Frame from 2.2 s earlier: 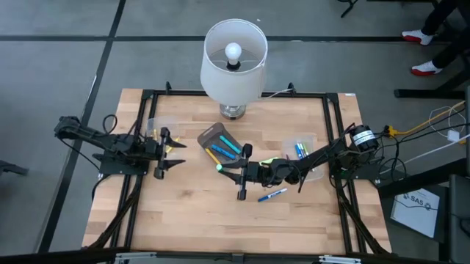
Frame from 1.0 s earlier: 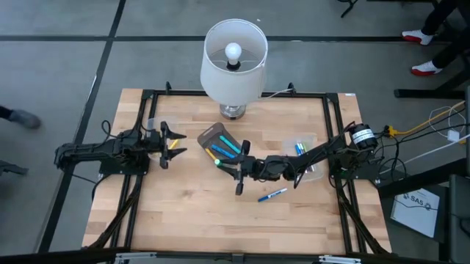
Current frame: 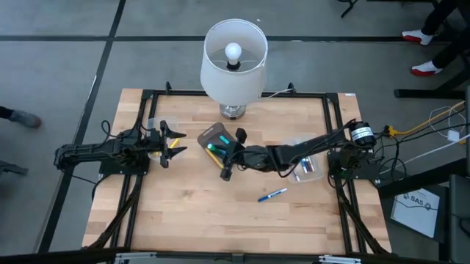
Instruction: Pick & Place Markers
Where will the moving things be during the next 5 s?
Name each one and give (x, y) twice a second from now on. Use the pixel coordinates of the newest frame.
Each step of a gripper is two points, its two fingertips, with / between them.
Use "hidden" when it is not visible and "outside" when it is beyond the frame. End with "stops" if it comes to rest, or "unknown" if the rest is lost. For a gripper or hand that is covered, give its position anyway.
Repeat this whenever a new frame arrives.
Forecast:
dark green marker: (216, 150) (218, 146) (223, 141) (225, 140) (223, 142) (219, 146) stops
robot's right gripper: (213, 151)/(214, 148) (215, 144)/(217, 141) (219, 138)/(221, 136) (221, 138)/(223, 135) (218, 140)/(221, 137) (218, 140)/(221, 136) (218, 146)/(221, 142) (219, 166)/(220, 161) (235, 195)/(235, 190) (248, 207)/(247, 202) (266, 205)/(264, 199)

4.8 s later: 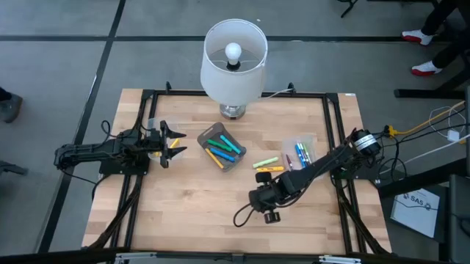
blue and white marker: hidden hidden hidden hidden (272, 197) (266, 196) (261, 192) (264, 173) hidden hidden hidden
robot's right gripper: (259, 206)/(258, 201) (269, 203)/(267, 194) (271, 201)/(269, 193) (272, 201)/(270, 194) (270, 197)/(270, 196) (265, 198)/(265, 197) (258, 197)/(258, 197) (257, 195)/(257, 194) (257, 174)/(257, 174) (258, 173)/(258, 173) (263, 180)/(263, 173)

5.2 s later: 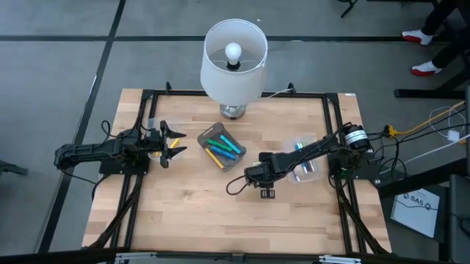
blue and white marker: hidden hidden (266, 179) (266, 178) (267, 177) (271, 175) (280, 173) (284, 171) (289, 169) (293, 166) (295, 166)
robot's right gripper: (261, 181)/(261, 175) (262, 181)/(262, 177) (262, 181)/(262, 180) (259, 180)/(259, 178) (260, 178)/(260, 177) (264, 175)/(264, 174) (272, 172)/(272, 171) (277, 163)/(278, 162) (300, 155)/(301, 154) (299, 155)/(300, 154) (296, 158)/(298, 157)

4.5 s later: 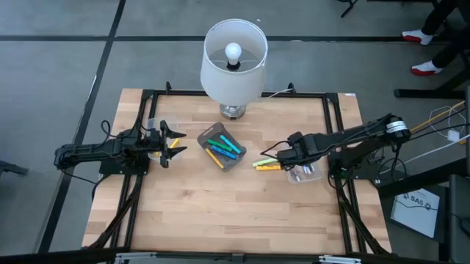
orange-yellow marker: (269, 168) (269, 168) (269, 168) (269, 168) (269, 168) (269, 168) (269, 168) (269, 168) hidden hidden (267, 155)
pale green highlighter: (265, 161) (265, 161) (265, 161) (265, 161) (265, 161) (265, 161) (265, 161) hidden hidden hidden (260, 142)
robot's right gripper: (299, 155)/(300, 154) (296, 158)/(298, 157) (294, 161)/(296, 160) (294, 162)/(295, 161) (292, 163)/(297, 161) (288, 159)/(292, 156) (264, 157)/(268, 154) (252, 176)/(253, 171) (261, 176)/(261, 171) (263, 173)/(263, 168) (266, 171)/(266, 166)

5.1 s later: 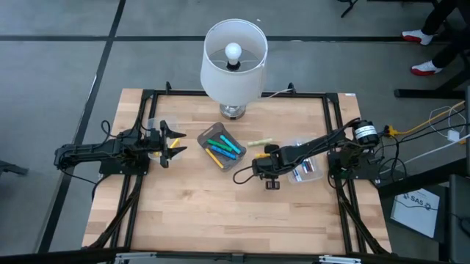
orange-yellow marker: (267, 155) hidden hidden (269, 157) (269, 158) (270, 161) (258, 158) (243, 153) (233, 150) (225, 145) (224, 141)
pale green highlighter: (260, 142) (255, 122) (254, 114) stops
robot's right gripper: (266, 171)/(266, 166) (258, 159)/(258, 154) (262, 158)/(263, 153) (265, 162)/(265, 158) (265, 160)/(265, 157) (264, 161)/(264, 158) (250, 157)/(251, 154) (238, 151)/(239, 148) (230, 147)/(231, 144) (221, 141)/(223, 138) (220, 138)/(221, 136)

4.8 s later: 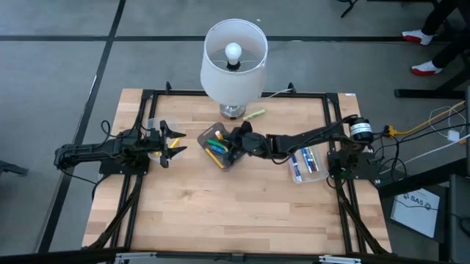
orange-yellow marker: (223, 141) (224, 142) (221, 150) (218, 158) stops
robot's right gripper: (220, 138)/(221, 136) (221, 140)/(223, 138) (221, 140)/(224, 136) (219, 139)/(222, 134) (229, 141)/(230, 135) (250, 136)/(249, 130) (255, 127)/(254, 121) (256, 123)/(255, 117) (252, 120)/(251, 115) stops

